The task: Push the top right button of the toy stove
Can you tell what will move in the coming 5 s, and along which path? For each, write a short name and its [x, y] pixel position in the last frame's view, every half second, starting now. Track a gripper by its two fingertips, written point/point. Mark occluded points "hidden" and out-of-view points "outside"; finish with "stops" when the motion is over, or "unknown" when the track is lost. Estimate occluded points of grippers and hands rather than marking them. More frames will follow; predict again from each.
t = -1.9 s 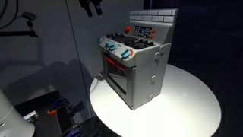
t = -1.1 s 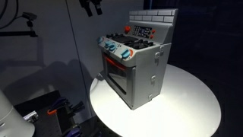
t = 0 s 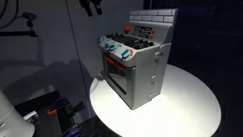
gripper: [100, 15]/[91, 17] [102, 15]/[93, 17] [115, 12]/[106, 13] [129, 14]/[121, 14] [136, 20]/[131, 19] [140, 23]/[137, 21] [140, 25]/[137, 23] [145, 29]/[141, 27] [149, 31]/[146, 27] [151, 31]/[148, 27] [154, 33]/[150, 29]

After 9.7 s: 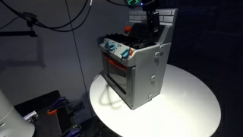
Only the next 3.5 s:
gripper: [156, 37]/[152, 33] [155, 36]/[151, 32] [156, 36]/[152, 32] [156, 36]/[152, 32] [156, 36]/[152, 32] [148, 33]/[144, 30] [132, 26]/[128, 26] [118, 9]/[112, 12]

